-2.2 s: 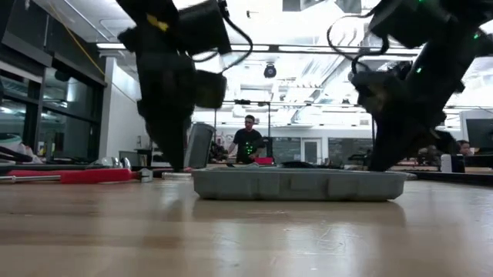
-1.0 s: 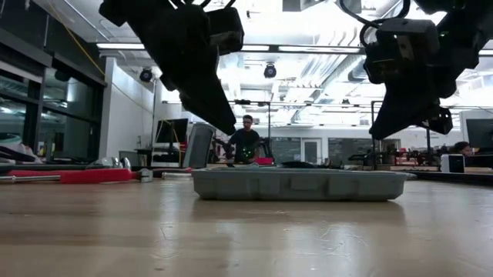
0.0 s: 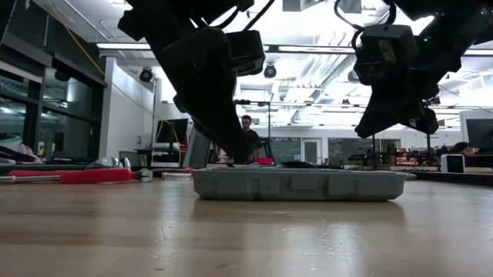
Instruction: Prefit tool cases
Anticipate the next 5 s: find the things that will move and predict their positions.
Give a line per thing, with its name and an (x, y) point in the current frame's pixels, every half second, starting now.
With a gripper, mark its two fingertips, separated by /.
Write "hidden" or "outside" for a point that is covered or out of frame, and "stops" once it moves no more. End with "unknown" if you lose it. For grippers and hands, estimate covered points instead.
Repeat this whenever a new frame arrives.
robot's left gripper: (245, 161)/(246, 156) (244, 162)/(247, 156) (244, 162)/(247, 156) (232, 173)/(230, 170) (235, 189)/(234, 192) (224, 211)/(223, 212) (244, 149)/(245, 146) (245, 145)/(246, 145) (248, 174)/(250, 172) (241, 189)/(244, 190) (241, 170)/(246, 163)
robot's right gripper: (360, 136)/(360, 136) (360, 136)/(360, 136) (362, 138)/(362, 138) (363, 139)/(363, 139) (364, 140)/(364, 140) (366, 142)/(366, 142) (367, 143)/(367, 143) (360, 137)/(360, 137) (349, 129)/(349, 129) (349, 167)/(349, 167) (346, 154)/(346, 154)

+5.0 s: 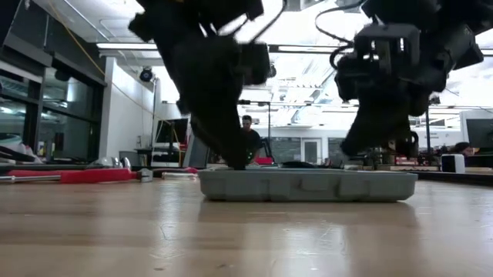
gray plastic tool case: (306, 184) (306, 184) (306, 184) (306, 184) (308, 184) (307, 185) (303, 186) (302, 187) (302, 187) (306, 187) (282, 188)
robot's left gripper: (241, 170)/(246, 163) (220, 142)/(228, 139) (203, 168)/(210, 164) (211, 166)/(217, 161) (208, 173)/(215, 168) (216, 173)/(224, 168) (214, 189)/(222, 185) (215, 188)/(223, 182) (216, 162)/(223, 154) (219, 193)/(227, 186) (219, 196)/(227, 191)
robot's right gripper: (346, 154)/(346, 154) (313, 131)/(313, 131) (279, 136)/(279, 136) (261, 153)/(267, 159) (280, 165)/(288, 171) (277, 172)/(285, 178) (250, 149)/(256, 160) (266, 159)/(274, 167) (270, 164)/(278, 172) (274, 170)/(282, 178) (254, 164)/(262, 174)

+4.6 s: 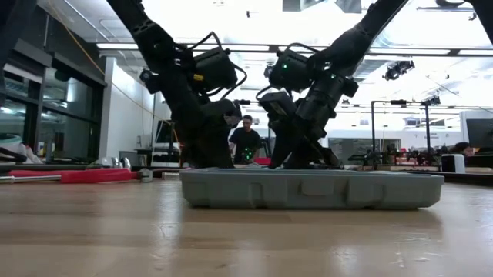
gray plastic tool case: (308, 188) (276, 189) (270, 189) (266, 189) (265, 189) (261, 189) (262, 188) (273, 188) (288, 189) (300, 189) (295, 190)
robot's left gripper: (220, 193)/(228, 187) (217, 200)/(226, 195) (222, 200)/(231, 195) (223, 200)/(231, 195) (222, 200)/(231, 195) (223, 200)/(231, 196) (216, 166)/(221, 160) (190, 195)/(194, 193) (197, 202)/(200, 200) (199, 202)/(202, 200) (200, 206)/(204, 204)
robot's right gripper: (273, 173)/(281, 181) (253, 162)/(261, 173) (235, 140)/(241, 154) (263, 149)/(271, 159) (258, 168)/(267, 178) (247, 163)/(255, 174) (252, 153)/(261, 164) (259, 161)/(268, 170) (269, 170)/(278, 178) (260, 176)/(270, 187) (255, 171)/(265, 182)

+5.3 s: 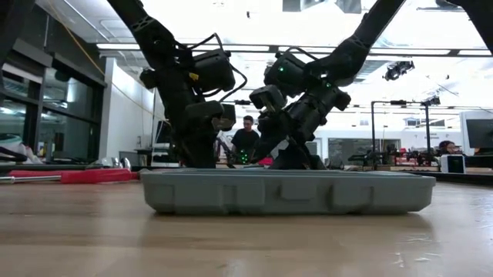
gray plastic tool case: (287, 191) (189, 194) (189, 194) (189, 195) (184, 202) (180, 207) (181, 207) (185, 207) (189, 206) (250, 215) (274, 215)
small red tool holder: hidden (227, 166) (221, 166) (217, 166) (217, 167) (218, 167) (219, 167) (222, 166) (224, 165) (230, 169) (230, 170)
robot's left gripper: (202, 205)/(206, 203) (204, 204)/(208, 202) (208, 204)/(212, 202) (209, 200)/(213, 194) (215, 190)/(218, 179) (215, 188)/(219, 174) (217, 188)/(221, 174) (218, 189)/(222, 175) (219, 185)/(222, 170) (226, 174)/(228, 156) (226, 187)/(228, 171)
robot's right gripper: (252, 165)/(261, 178) (239, 144)/(247, 160) (224, 125)/(229, 141) (236, 143)/(242, 157) (243, 151)/(249, 165) (254, 158)/(259, 172) (296, 164)/(301, 174) (306, 164)/(308, 174) (323, 194)/(326, 201) (313, 192)/(318, 199) (310, 191)/(315, 199)

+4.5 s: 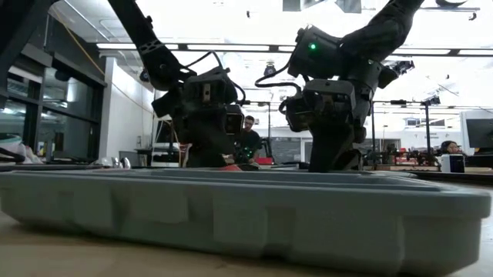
gray plastic tool case: (250, 215) (274, 215) (325, 217) (324, 209) (261, 198) (238, 194) (245, 195) (248, 194) (250, 194) (251, 194) (223, 191)
small red tool holder: (230, 169) (230, 170) (228, 170) (224, 169) (226, 165) (226, 166) (228, 168) (233, 168) (238, 166) (243, 165) (257, 164)
robot's left gripper: (226, 174)/(228, 156) (226, 187)/(228, 171) (224, 184)/(225, 168) (223, 183)/(226, 166) (234, 166)/(238, 151) (222, 171)/(225, 160) (225, 178)/(227, 167) (225, 178)/(228, 167) (231, 172)/(232, 163) (235, 180)/(232, 177) (244, 175)/(244, 175)
robot's right gripper: (313, 192)/(318, 199) (310, 191)/(315, 199) (304, 189)/(310, 196) (298, 189)/(306, 196) (294, 190)/(305, 196) (293, 190)/(304, 195) (291, 188)/(302, 194) (290, 187)/(300, 193) stops

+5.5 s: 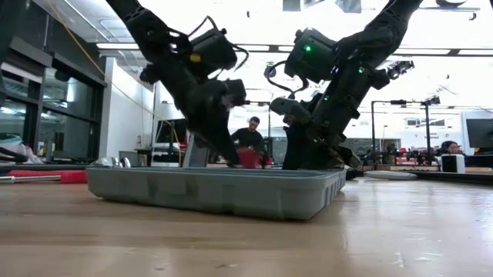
gray plastic tool case: (219, 191) (219, 191) (219, 191) (219, 191) (219, 191) (212, 190) (200, 189) (200, 189) (200, 189) (245, 188) (290, 186)
small red tool holder: (248, 158) (238, 152) (227, 152) hidden hidden hidden hidden hidden hidden hidden hidden
robot's left gripper: (237, 162)/(237, 162) (228, 140)/(228, 140) (228, 150)/(228, 150) (208, 169)/(210, 167) (195, 156)/(202, 152) (185, 130)/(186, 125) (161, 141)/(161, 135) (155, 144)/(155, 137) (188, 119)/(187, 110) (214, 200)/(218, 193) (287, 176)/(291, 169)
robot's right gripper: (288, 186)/(298, 192) (288, 187)/(299, 192) (286, 185)/(297, 191) (286, 185)/(297, 191) (286, 185)/(297, 191) (278, 171)/(287, 178) (282, 129)/(291, 139) (315, 140)/(322, 150) (360, 131)/(366, 147) (393, 129)/(399, 146) (398, 133)/(403, 149)

